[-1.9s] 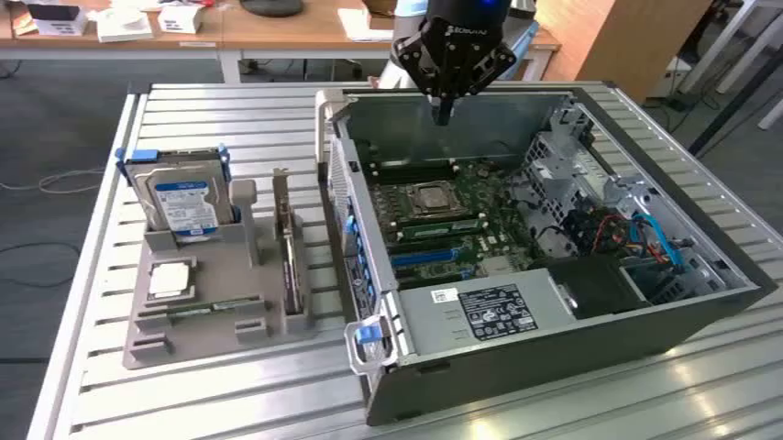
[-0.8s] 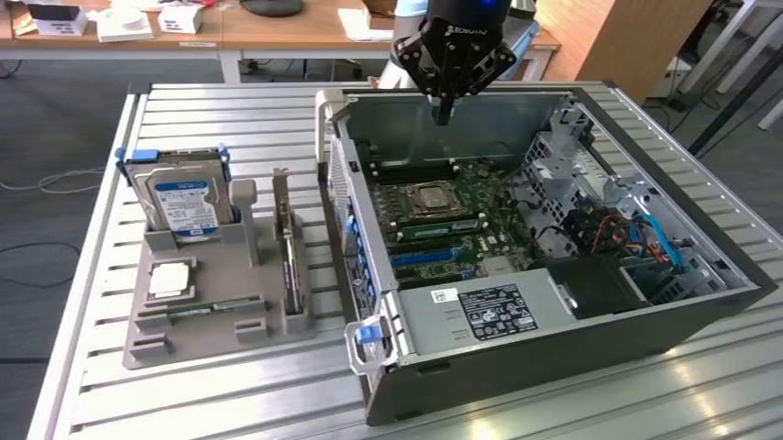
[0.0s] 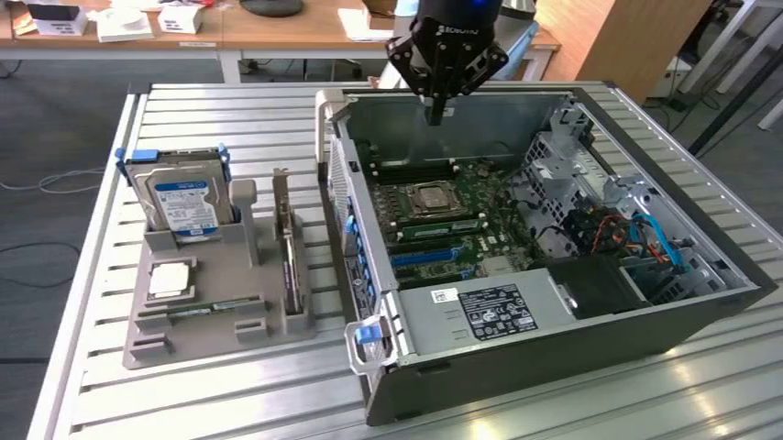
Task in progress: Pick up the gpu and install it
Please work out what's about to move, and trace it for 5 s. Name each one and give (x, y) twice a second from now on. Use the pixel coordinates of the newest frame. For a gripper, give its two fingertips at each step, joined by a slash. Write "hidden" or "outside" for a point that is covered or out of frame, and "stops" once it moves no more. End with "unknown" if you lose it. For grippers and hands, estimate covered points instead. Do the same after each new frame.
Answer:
gripper: (431, 120)/(430, 120) (417, 121)/(416, 121) (400, 122)/(399, 122) (384, 124)/(384, 124) (373, 126)/(373, 126) (357, 129)/(357, 129) (339, 133)/(339, 133) (324, 136)/(324, 137) (310, 140)/(310, 140) (297, 142)/(297, 142) (294, 142)/(293, 142)

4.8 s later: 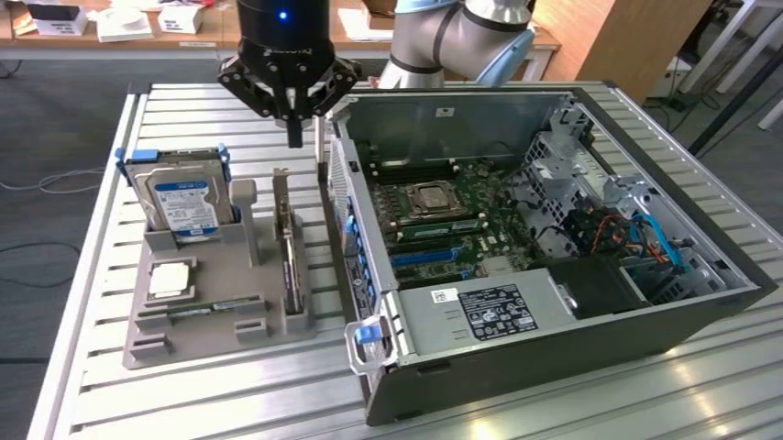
gripper: (295, 142)/(295, 142) (287, 143)/(287, 143) (286, 143)/(285, 143) (286, 147)/(286, 147) (287, 154)/(287, 154) (289, 162)/(288, 162) (290, 170)/(289, 170) (290, 171)/(289, 171) (290, 171)/(289, 171) (290, 171)/(289, 171) (297, 171)/(282, 171)

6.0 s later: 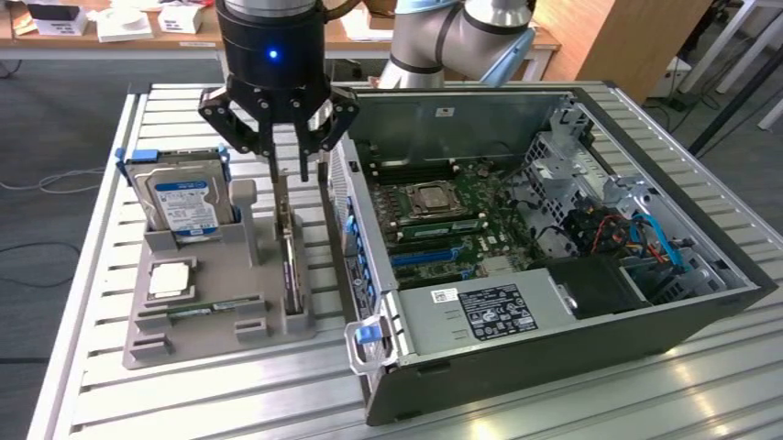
gripper: (302, 175)/(277, 176) (303, 181)/(277, 182) (303, 187)/(278, 188) (303, 193)/(278, 194) (302, 199)/(278, 200) (301, 204)/(277, 206) (301, 210)/(277, 211) (301, 215)/(277, 217) (301, 220)/(278, 221) (300, 224)/(277, 226) (301, 233)/(277, 234)

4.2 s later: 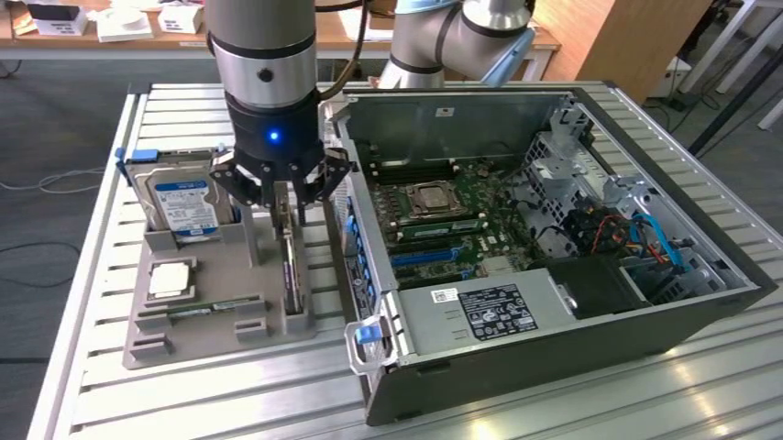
gripper: (301, 220)/(277, 221) (301, 228)/(277, 230) (301, 234)/(277, 236) (301, 234)/(277, 236) (304, 234)/(274, 236) (305, 238)/(274, 240) (305, 243)/(275, 245) (304, 247)/(275, 250) (304, 252)/(275, 254) (304, 257)/(275, 259) (304, 259)/(275, 261)

